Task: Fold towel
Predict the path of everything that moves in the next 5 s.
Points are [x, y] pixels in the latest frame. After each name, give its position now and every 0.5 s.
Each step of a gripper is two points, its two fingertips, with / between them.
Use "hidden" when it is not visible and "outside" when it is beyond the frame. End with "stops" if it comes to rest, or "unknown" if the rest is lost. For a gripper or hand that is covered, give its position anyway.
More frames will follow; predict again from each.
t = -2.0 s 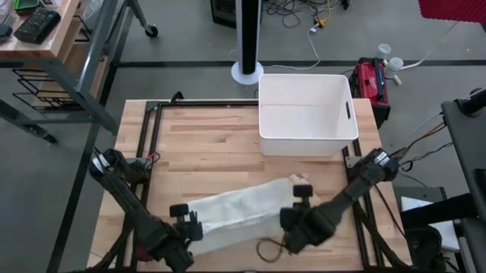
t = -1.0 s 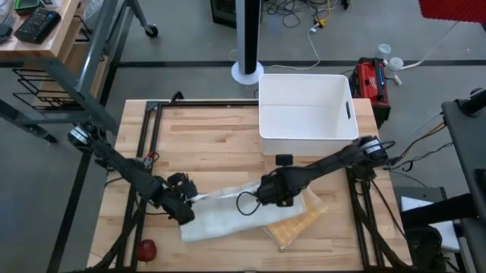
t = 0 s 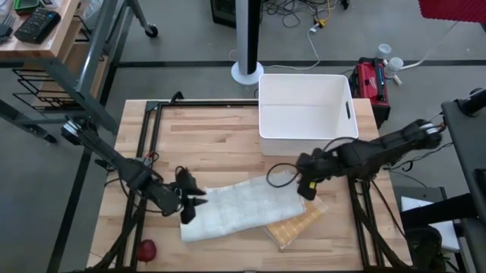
white towel: [241, 206] [241, 206] [241, 206] [241, 206] [238, 206] [230, 208] [222, 212] [215, 214] [210, 215] stops
robot's left gripper: [204, 195]/[205, 201] [239, 192]/[241, 198] [267, 197]/[268, 202] [269, 197]/[270, 202] [255, 195]/[256, 199] [209, 206]/[209, 208] [202, 206]/[202, 208] [189, 212]/[189, 214] [185, 216]/[185, 218] [176, 227]/[177, 228] [176, 228]/[177, 230]
robot's right gripper: [298, 181]/[301, 173] [300, 189]/[306, 181] [293, 195]/[298, 188] [281, 201]/[284, 195] [278, 202]/[278, 201] [265, 198]/[265, 198] [236, 205]/[236, 205] [218, 209]/[218, 209] [206, 210]/[206, 210] stops

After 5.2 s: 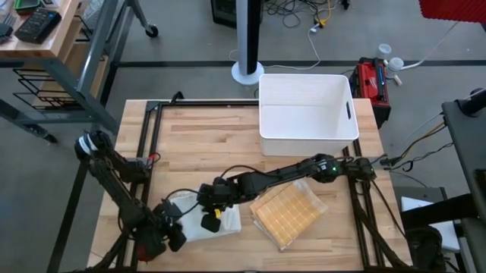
robot's left gripper: [181, 228]/[182, 229] [185, 226]/[186, 227] [186, 225]/[187, 226] [186, 227]/[187, 228] [179, 238]/[180, 240] [173, 238]/[174, 239] [174, 235]/[175, 236] [180, 226]/[181, 228] [180, 222]/[181, 224] [179, 219]/[181, 221] [184, 207]/[188, 212]
robot's right gripper: [204, 209]/[204, 209] [199, 211]/[199, 210] [197, 215]/[198, 209] [195, 218]/[198, 207] [210, 216]/[212, 203] [215, 208]/[217, 198] [208, 229]/[208, 224] [204, 234]/[204, 232] [203, 222]/[203, 222] [204, 242]/[204, 242] [207, 233]/[207, 233]

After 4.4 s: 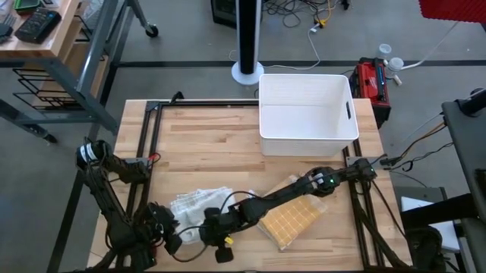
white towel: [206, 216] [206, 216] [206, 216] [206, 216] [205, 216] [200, 214] [191, 211] [185, 213] [182, 214] [186, 213] [200, 209]
robot's left gripper: [178, 222]/[179, 223] [183, 207]/[186, 211] [183, 214]/[187, 221] [194, 217]/[196, 223] [195, 211]/[195, 211] [180, 199]/[180, 199] [174, 191]/[174, 191] [162, 211]/[162, 211] [157, 220]/[160, 223] [163, 220]/[166, 222] [171, 215]/[174, 217]
robot's right gripper: [205, 244]/[205, 244] [207, 233]/[207, 233] [207, 233]/[207, 233] [209, 233]/[209, 233] [210, 233]/[210, 233] [209, 233]/[209, 233] [207, 224]/[207, 224] [199, 229]/[198, 227] [197, 235]/[196, 227] [196, 224]/[196, 219] [214, 214]/[214, 214]

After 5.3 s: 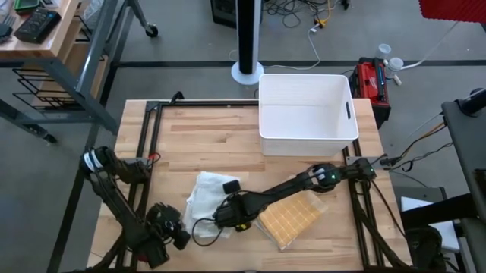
white towel: [212, 206] [218, 206] [226, 207] [230, 210] stops
robot's left gripper: [179, 219]/[182, 222] [194, 220]/[197, 222] [204, 227]/[206, 229] [211, 230]/[213, 233] [215, 233]/[217, 235] [215, 233]/[217, 235] [215, 233]/[217, 235] [215, 233]/[217, 235] [215, 231]/[217, 234] [213, 235]/[215, 238] [208, 238]/[210, 241]
robot's right gripper: [231, 203]/[231, 203] [236, 198]/[236, 198] [245, 203]/[245, 202] [254, 211]/[254, 203] [237, 227]/[237, 217] [238, 232]/[237, 222] [237, 227]/[237, 220] [234, 225]/[234, 224] [232, 237]/[232, 237] [227, 218]/[227, 218] [219, 201]/[219, 201]

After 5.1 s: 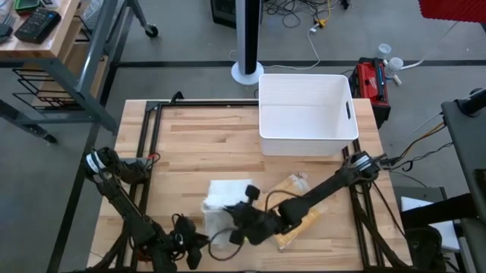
robot's left gripper: [208, 238]/[210, 241] [206, 222]/[208, 226] [213, 229]/[215, 236] [217, 222]/[219, 235] [220, 216]/[222, 227] [219, 222]/[220, 226] [215, 242]/[215, 242] [213, 227]/[213, 233] [215, 222]/[213, 228] [216, 218]/[214, 223] [214, 228]/[213, 232]
robot's right gripper: [223, 205]/[223, 205] [231, 231]/[231, 231] [231, 231]/[231, 231] stops

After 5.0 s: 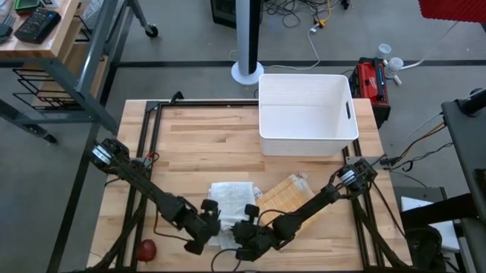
robot's left gripper: [214, 228]/[213, 232] [220, 236]/[220, 237] [219, 224]/[217, 230] [215, 240]/[213, 244] [223, 216]/[223, 216] [217, 212]/[217, 212] [216, 230]/[217, 234] [212, 237]/[214, 245] [207, 236]/[208, 241] [205, 225]/[206, 227] [215, 227]/[216, 229]
robot's right gripper: [231, 227]/[231, 227] [230, 227]/[231, 227] [230, 227]/[230, 227] [230, 226]/[230, 226] [231, 229]/[231, 228] [234, 227]/[235, 221] [234, 228]/[237, 220] [235, 233]/[237, 224] [227, 235]/[227, 226] [221, 235]/[221, 226] [222, 228]/[222, 224]

